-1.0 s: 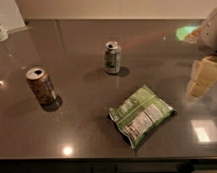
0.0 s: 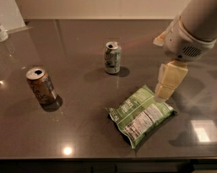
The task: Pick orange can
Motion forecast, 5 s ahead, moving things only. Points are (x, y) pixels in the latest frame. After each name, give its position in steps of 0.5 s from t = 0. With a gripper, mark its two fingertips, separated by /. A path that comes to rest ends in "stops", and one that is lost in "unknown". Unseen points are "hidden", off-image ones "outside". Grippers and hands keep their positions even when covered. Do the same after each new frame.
orange can: (42, 86) (42, 86) (42, 86) (42, 86) (42, 86) (42, 86) (42, 86) (42, 86) (42, 86) (42, 84) (45, 79)
robot gripper: (159, 100)/(155, 43) (134, 98)/(132, 44) (113, 97)/(113, 45) (93, 96)/(95, 45) (77, 97)/(81, 48) (64, 99)/(71, 53) (54, 102)/(62, 57) (47, 105)/(55, 60) (39, 104)/(48, 62) (35, 99)/(41, 65) (37, 89)/(43, 60)

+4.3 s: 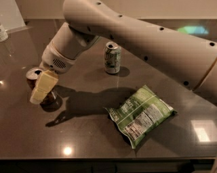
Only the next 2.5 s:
orange can: (42, 86) (44, 80) (46, 75) (50, 66) (56, 52) (55, 43)
robot gripper: (34, 102)/(41, 67) (36, 92)/(42, 62) (38, 83)/(44, 57) (42, 72)/(47, 49) (48, 57)/(52, 33) (48, 49)/(53, 23)

